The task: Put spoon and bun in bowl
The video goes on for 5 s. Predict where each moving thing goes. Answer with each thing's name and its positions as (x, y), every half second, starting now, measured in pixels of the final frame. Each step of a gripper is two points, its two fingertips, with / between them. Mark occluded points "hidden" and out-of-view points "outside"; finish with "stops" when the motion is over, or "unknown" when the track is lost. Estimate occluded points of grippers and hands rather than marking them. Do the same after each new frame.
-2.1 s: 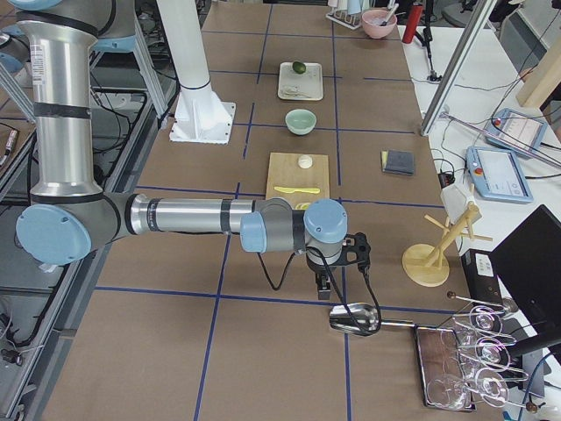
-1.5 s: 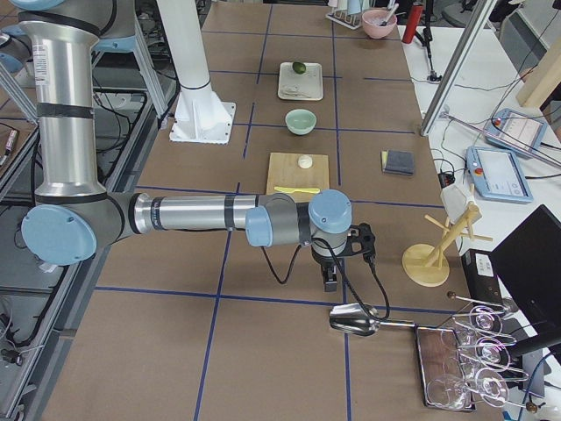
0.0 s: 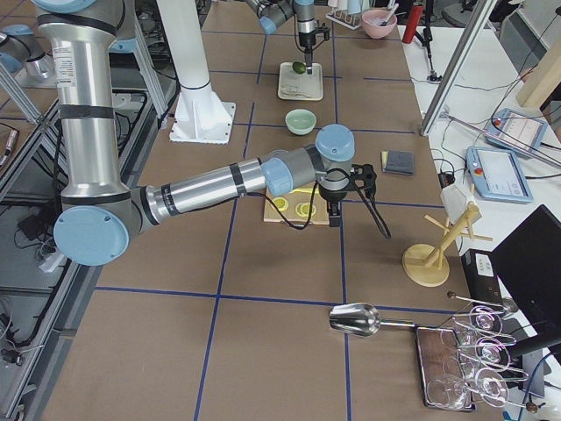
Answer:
white spoon: (295, 92) (295, 92) (295, 92) (295, 92) (295, 92) (295, 92) (295, 92) (296, 91) (301, 88) (305, 85) (313, 82)
robot's left gripper: (310, 66)/(310, 73) (306, 76)/(306, 83) (305, 82)/(304, 89) (303, 88)/(303, 94) (302, 89)/(301, 95) (303, 91)/(302, 96) (303, 92)/(302, 97) (302, 93)/(302, 96) (302, 94)/(302, 96) (305, 90)/(305, 92) (320, 81)/(320, 82)
robot's right gripper: (331, 197)/(334, 224) (326, 176)/(326, 201) (327, 164)/(326, 188) (327, 161)/(327, 185) (327, 161)/(327, 185) (327, 161)/(327, 185) (327, 162)/(326, 185) (327, 162)/(326, 185) (327, 162)/(326, 186) (326, 162)/(325, 185) (320, 154)/(319, 176)

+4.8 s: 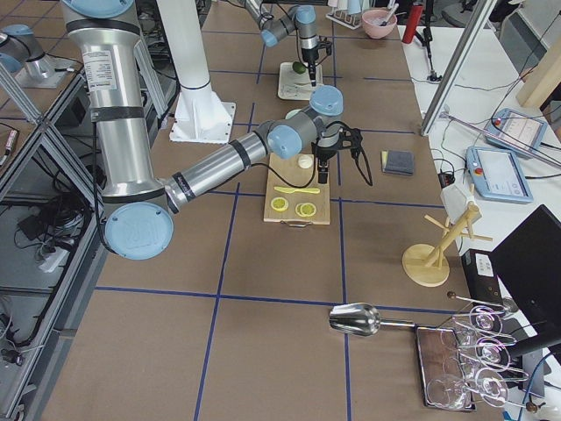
white bun: (305, 161) (305, 161) (305, 161) (305, 161) (305, 161) (305, 161) (305, 161) (306, 160) (312, 157) (316, 155) (317, 152)
white spoon: (308, 83) (320, 80) (324, 81) (323, 83) (322, 86) (322, 86) (322, 86) (322, 88) hidden hidden hidden
robot's left gripper: (314, 84)/(314, 86) (325, 80)/(325, 81) (326, 83)/(327, 84) (323, 87)/(324, 88) (323, 87)/(324, 88) (323, 87)/(324, 88) (324, 87)/(325, 88) (323, 88)/(324, 89) (323, 99)/(325, 100) (318, 105)/(319, 106) (312, 110)/(314, 111)
robot's right gripper: (323, 159)/(322, 182) (316, 144)/(315, 164) (305, 139)/(304, 156) (305, 146)/(305, 162) (310, 150)/(309, 165) (310, 152)/(310, 166) (309, 153)/(308, 166) (309, 157)/(309, 161) (316, 156)/(316, 158) (320, 152)/(320, 154) (322, 149)/(322, 151)

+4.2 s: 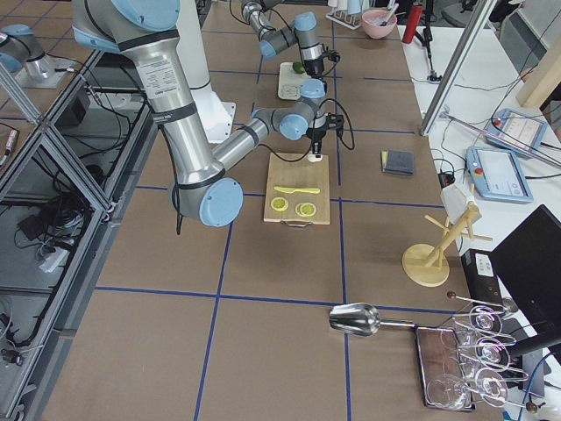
white bun: (315, 156) (316, 154) (318, 151) (318, 145) (315, 125) (311, 115) (307, 117) (303, 119) stops
robot's left gripper: (322, 102)/(323, 103) (314, 108)/(316, 109) (311, 109)/(314, 112) (313, 101)/(319, 106) (321, 75)/(325, 82) (334, 49)/(335, 58) (345, 19)/(343, 30) outside/(344, 7) outside outside outside
robot's right gripper: (318, 155)/(318, 157) (322, 150)/(322, 152) (323, 148)/(322, 150) (324, 144)/(323, 145) (322, 121)/(322, 123) (312, 105)/(312, 106) (307, 106)/(307, 108) (308, 102)/(307, 112) (311, 97)/(310, 113) (321, 105)/(320, 122) (329, 123)/(330, 142)

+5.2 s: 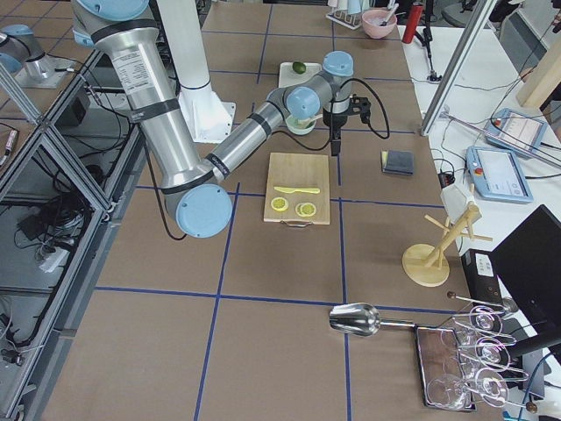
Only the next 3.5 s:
robot's right gripper: (332, 136)/(334, 155) (325, 181)/(330, 205) (321, 231)/(327, 260) (313, 257)/(318, 288) (309, 266)/(313, 297) stops

